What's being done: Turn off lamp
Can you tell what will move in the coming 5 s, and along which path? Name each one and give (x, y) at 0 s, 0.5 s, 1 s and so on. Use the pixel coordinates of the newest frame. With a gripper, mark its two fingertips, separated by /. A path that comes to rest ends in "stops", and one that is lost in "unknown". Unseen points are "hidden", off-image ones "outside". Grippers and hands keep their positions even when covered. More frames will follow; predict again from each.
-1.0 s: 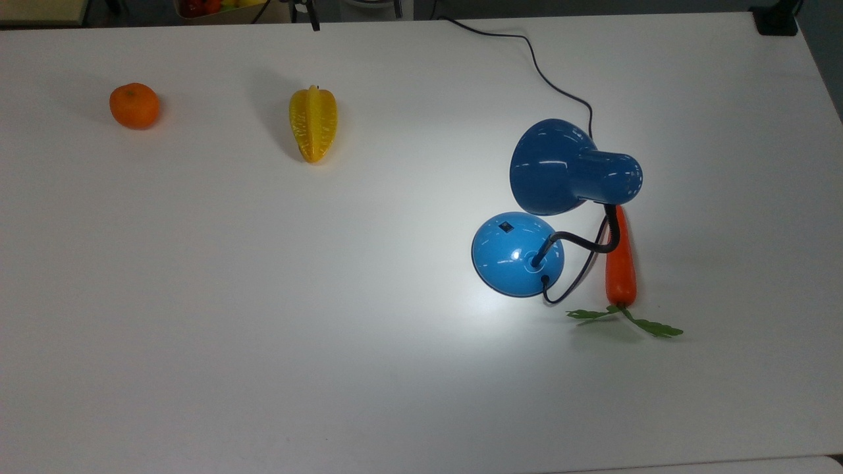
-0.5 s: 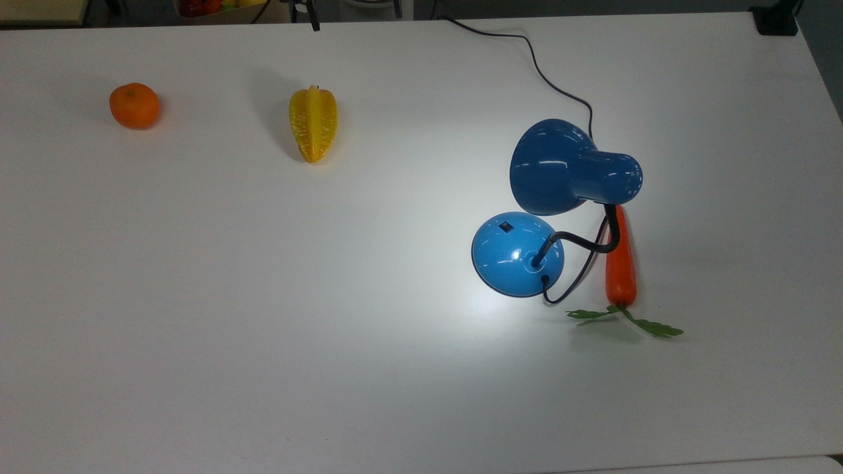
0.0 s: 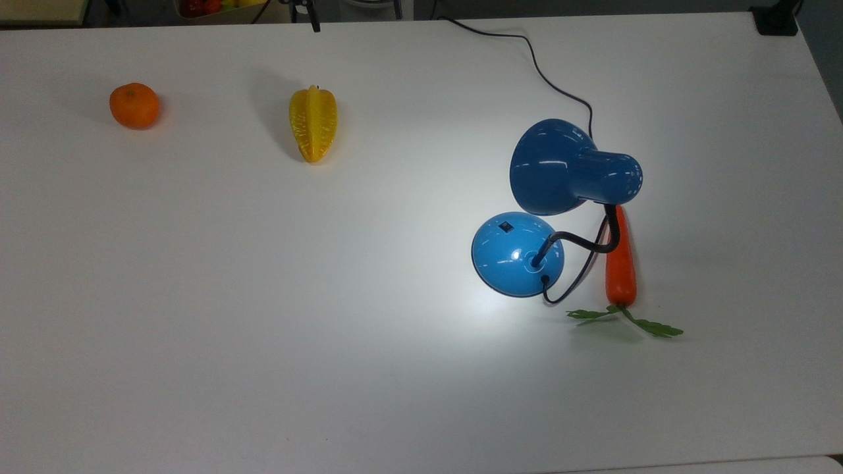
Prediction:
gripper: (322, 27)/(395, 17) (322, 28)/(394, 18) (335, 36)/(384, 29) (361, 43)/(364, 43) (377, 62)/(378, 62) (389, 82)/(389, 82) (412, 119)/(413, 119) (447, 146)/(447, 146) (475, 187)/(476, 187) (492, 209)/(493, 208) (509, 220)/(510, 220)

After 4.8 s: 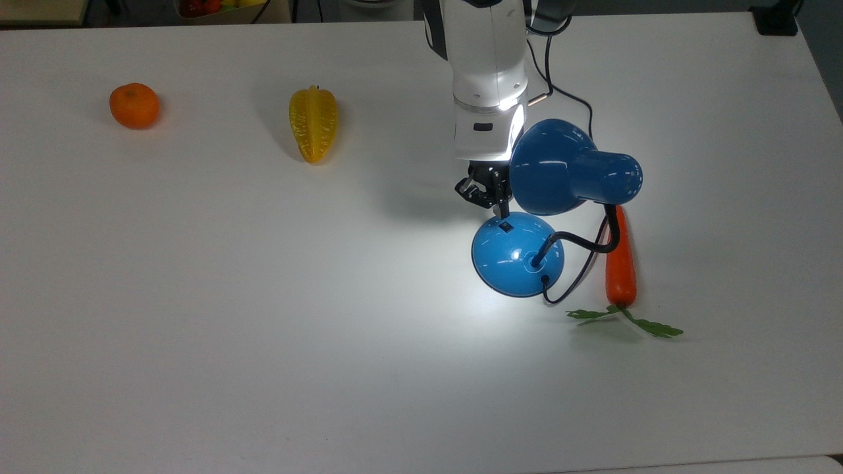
gripper: (502, 217)/(503, 217) (509, 222)/(510, 222) (509, 223)/(510, 223) (509, 226)/(509, 226) (508, 226)/(508, 226) (504, 224)/(505, 224) (501, 222)/(501, 221) (485, 198)/(485, 197) (445, 150)/(473, 137) (390, 69)/(455, 58) (353, 3)/(423, 2)

